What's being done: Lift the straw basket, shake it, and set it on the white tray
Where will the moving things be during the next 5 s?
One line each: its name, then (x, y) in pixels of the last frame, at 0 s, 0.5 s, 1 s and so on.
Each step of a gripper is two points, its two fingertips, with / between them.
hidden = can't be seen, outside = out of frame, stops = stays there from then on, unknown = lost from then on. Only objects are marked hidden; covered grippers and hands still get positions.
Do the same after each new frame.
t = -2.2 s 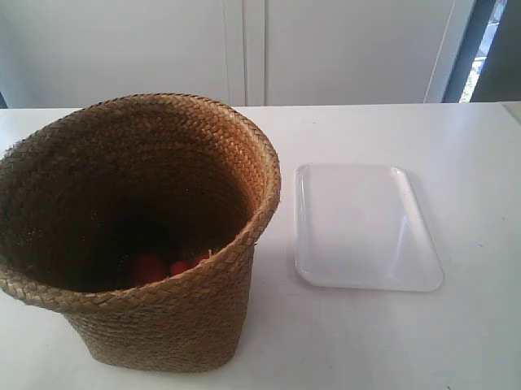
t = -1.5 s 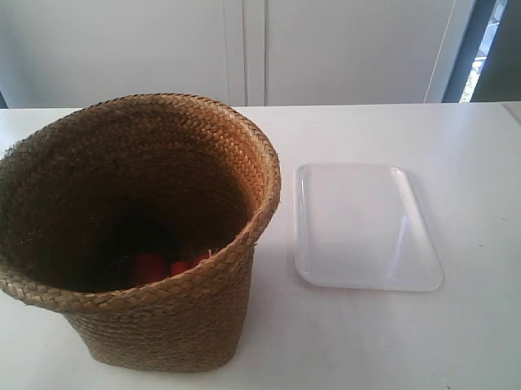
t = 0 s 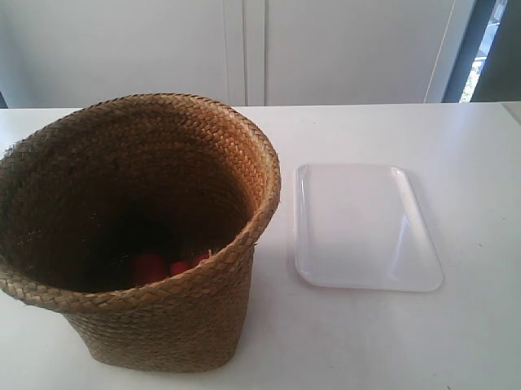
woven straw basket: (142, 227) (142, 227) (142, 227) (142, 227) (142, 227) (142, 227) (142, 227) (142, 227) (142, 227) (143, 228) (147, 213)
robot's left gripper: outside outside outside outside outside outside/(31, 82) outside/(50, 110) (38, 140)/(88, 137) (32, 142)/(82, 141) (43, 142)/(67, 142) (52, 138)/(64, 137)
robot's right gripper: outside outside (469, 116)/(469, 116) (389, 108)/(401, 110) (301, 115)/(352, 124) (258, 145)/(312, 151) (227, 158)/(281, 162) (216, 190)/(271, 194) (215, 201)/(273, 201) (234, 196)/(258, 196) (247, 202)/(257, 200)

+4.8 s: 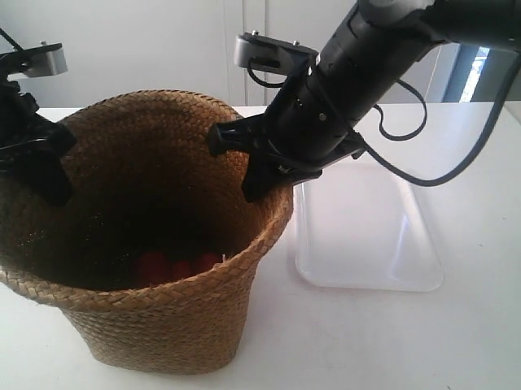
woven straw basket: (144, 228) (152, 191) (160, 153) (173, 137) (172, 145) (172, 152) (178, 161) (185, 171) (185, 140) (184, 149) (189, 160)
robot's left gripper: (50, 142)/(63, 141) (38, 128)/(51, 127) (60, 63)/(72, 61) (70, 27)/(82, 27) (61, 51)/(74, 51) (58, 47)/(71, 47) (68, 48)/(82, 49) (63, 43)/(76, 43) (68, 59)/(81, 60) (71, 73)/(85, 73) (64, 70)/(78, 70)
robot's right gripper: (243, 198)/(253, 198) (242, 192)/(252, 190) (265, 149)/(275, 146) (272, 141)/(282, 139) (285, 150)/(295, 147) (284, 151)/(294, 149) (302, 152)/(312, 149) (309, 150)/(319, 147) (307, 153)/(317, 150) (309, 159)/(320, 156) (300, 147)/(311, 144)

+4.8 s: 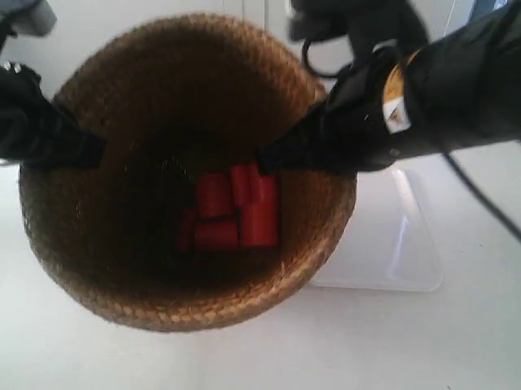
woven straw basket: (186, 172) (192, 142) (183, 185) (174, 200) (172, 189) (178, 173) (171, 160) (166, 176) (178, 164) (222, 153) (286, 141)
robot's left gripper: (59, 54)/(73, 54) outside (35, 0)/outside (22, 6)/(36, 5) outside (51, 73)/(65, 73) (30, 68)/(44, 68) outside (36, 40)/(51, 40) (107, 47)/(120, 45) (205, 26)/(216, 20)
robot's right gripper: (306, 131)/(317, 127) (315, 86)/(327, 81) (293, 88)/(305, 85) (279, 98)/(292, 95) (279, 79)/(292, 75) (295, 146)/(307, 142) (290, 145)/(302, 141) (299, 40)/(314, 35) (295, 115)/(307, 111) (343, 115)/(355, 111) (425, 69)/(436, 65)

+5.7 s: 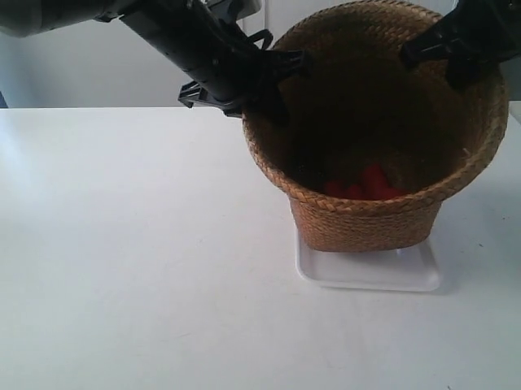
woven straw basket: (374, 124) (370, 135) (375, 129) (375, 139) (378, 143) (381, 146) (385, 149) (390, 150) stops
robot's left gripper: (268, 47)/(279, 42) (265, 59)/(276, 54) (270, 51)/(280, 46) (273, 61)/(283, 56) (273, 62)/(283, 58) (266, 61)/(297, 48) (266, 57)/(299, 44) (259, 41)/(304, 22) outside outside outside
robot's right gripper: (456, 84)/(467, 80) (449, 95)/(459, 92) (458, 94)/(469, 91) (457, 102)/(467, 99) (456, 107)/(467, 104) (449, 114)/(483, 103) (431, 111)/(492, 90) (437, 91)/(509, 64) outside outside outside

